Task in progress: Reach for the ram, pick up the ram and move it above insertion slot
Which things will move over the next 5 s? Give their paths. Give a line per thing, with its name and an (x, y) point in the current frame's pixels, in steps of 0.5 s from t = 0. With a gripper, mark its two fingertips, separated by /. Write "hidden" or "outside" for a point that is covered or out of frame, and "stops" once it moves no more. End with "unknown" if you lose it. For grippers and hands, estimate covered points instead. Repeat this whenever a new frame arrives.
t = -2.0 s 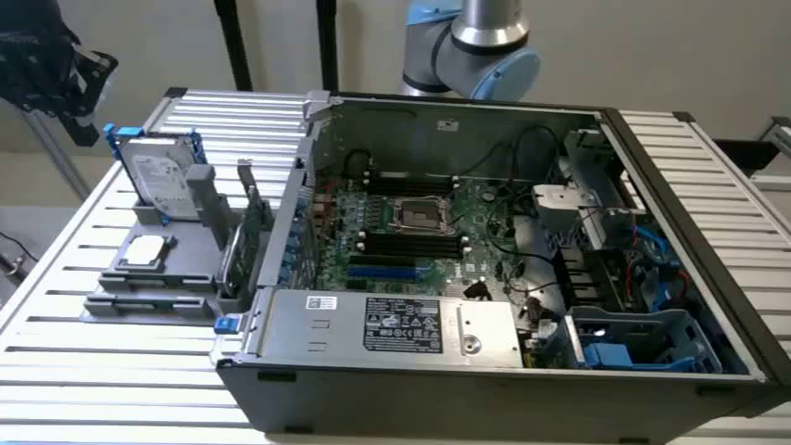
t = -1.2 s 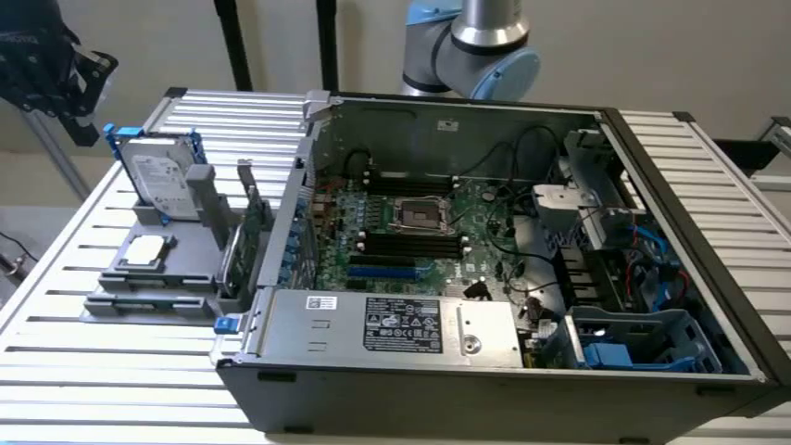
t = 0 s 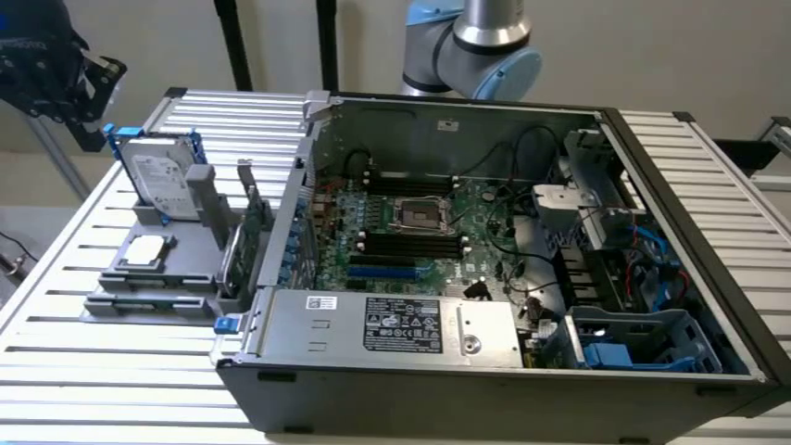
gripper: (96, 147)/(96, 147) (98, 156)/(97, 156) (97, 167)/(97, 167) (99, 179)/(98, 179) (102, 189)/(101, 189) stops

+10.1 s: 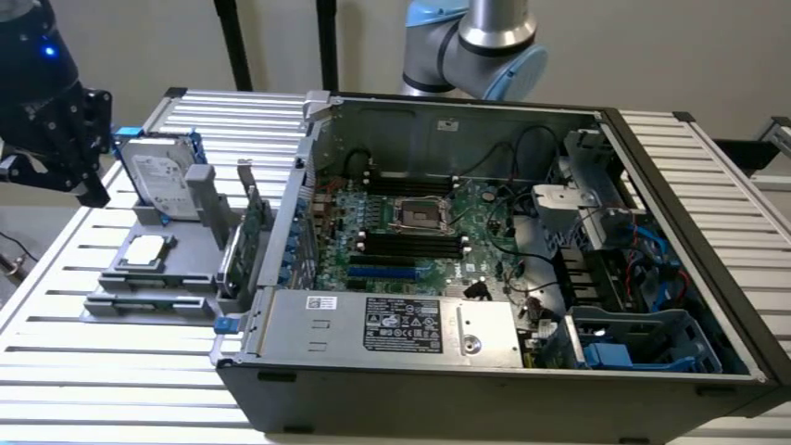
gripper: (98, 203)/(97, 203) (98, 203)/(98, 204) (102, 199)/(94, 209) (105, 198)/(93, 213) (111, 204)/(99, 219) (115, 211)/(103, 225) (118, 217)/(108, 232) (122, 223)/(112, 238) (125, 230)/(115, 245) (127, 238)/(117, 252) (130, 246)/(120, 260)

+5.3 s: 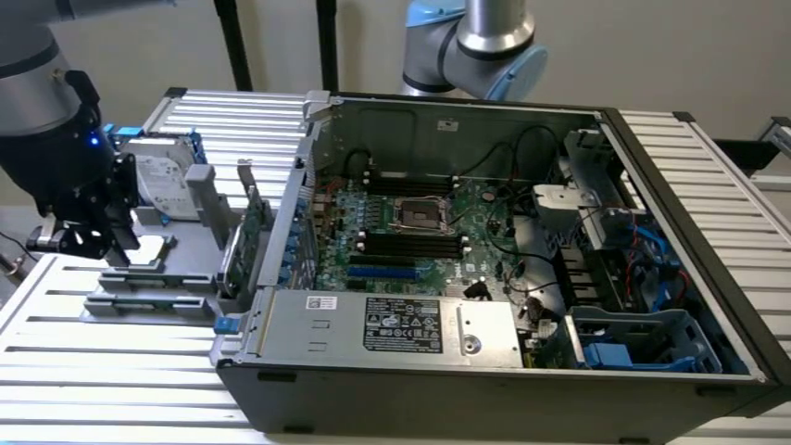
gripper: (131, 250)/(121, 265) (133, 258)/(123, 273) (135, 265)/(126, 280) (137, 271)/(129, 286) (140, 276)/(132, 291) (143, 281)/(135, 296) (146, 285)/(139, 300) (149, 289)/(142, 304) (152, 294)/(145, 309) stops

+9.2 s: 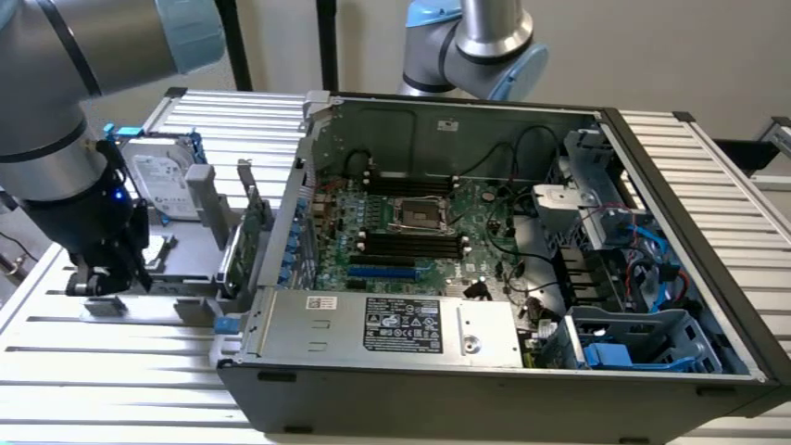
green RAM stick: (135, 288) (129, 282) (125, 273) (122, 259) (120, 246) (120, 231) (122, 217) (131, 208) (140, 199) (150, 191) (166, 186)
gripper: (143, 290)/(142, 292) (138, 282)/(137, 285) (134, 273)/(133, 276) (131, 260)/(130, 263) (130, 246)/(128, 249) (130, 231)/(129, 234) (133, 214)/(131, 217) (140, 201)/(138, 204) (151, 194)/(150, 196) (165, 188)/(164, 190) (179, 182)/(178, 185)

